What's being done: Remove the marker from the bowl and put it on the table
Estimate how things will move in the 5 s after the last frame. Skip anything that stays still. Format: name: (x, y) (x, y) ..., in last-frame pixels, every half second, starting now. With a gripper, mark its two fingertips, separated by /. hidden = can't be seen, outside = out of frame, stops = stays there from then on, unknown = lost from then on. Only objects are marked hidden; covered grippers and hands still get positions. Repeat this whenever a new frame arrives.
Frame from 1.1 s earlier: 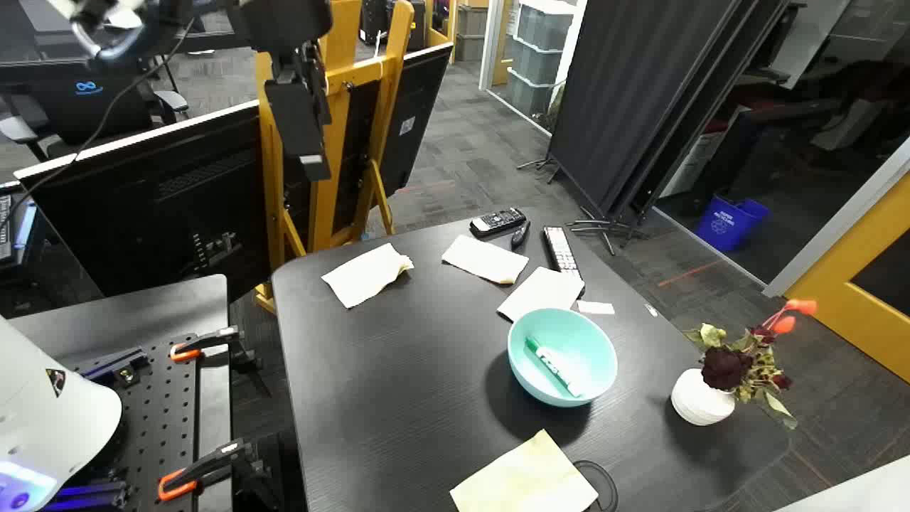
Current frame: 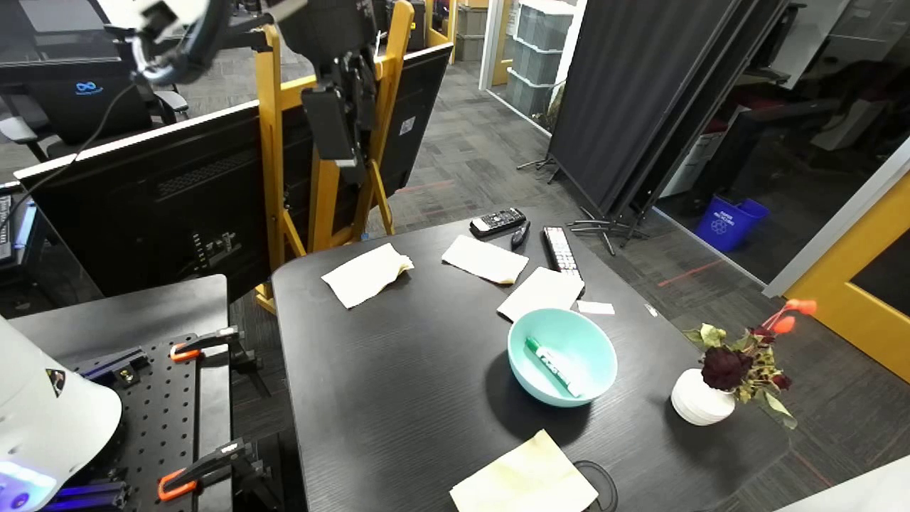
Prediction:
gripper: (362, 178)/(372, 129) (429, 220)/(457, 173) (481, 262)/(522, 223) (525, 303)/(571, 271) (540, 325)/(584, 295) (539, 326)/(584, 297) (534, 335)/(574, 306) (534, 360)/(574, 331) (529, 371)/(568, 343) (534, 367)/(571, 341) (538, 368)/(573, 344)

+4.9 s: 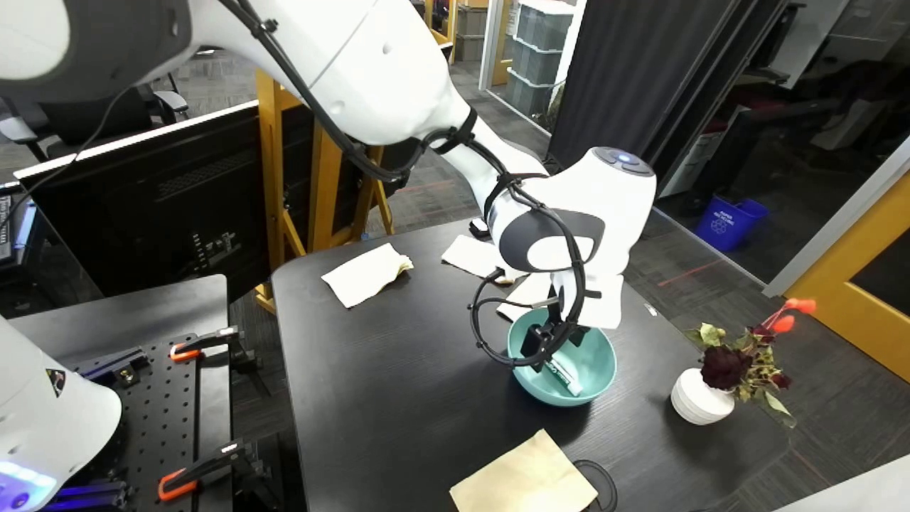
green and white marker: (553, 367) (553, 367) (553, 367) (562, 360) (577, 318) (539, 285) (468, 272) (444, 274) (444, 280) (446, 285) (446, 287)
gripper: (538, 368)/(573, 343) (537, 370)/(566, 351) (547, 370)/(555, 365) (556, 364)/(563, 360) (577, 321)/(585, 316) (536, 288)/(544, 283) (465, 271)/(474, 267) (437, 272)/(445, 268) (431, 283)/(440, 280) (440, 284)/(448, 282) (438, 282)/(461, 276)

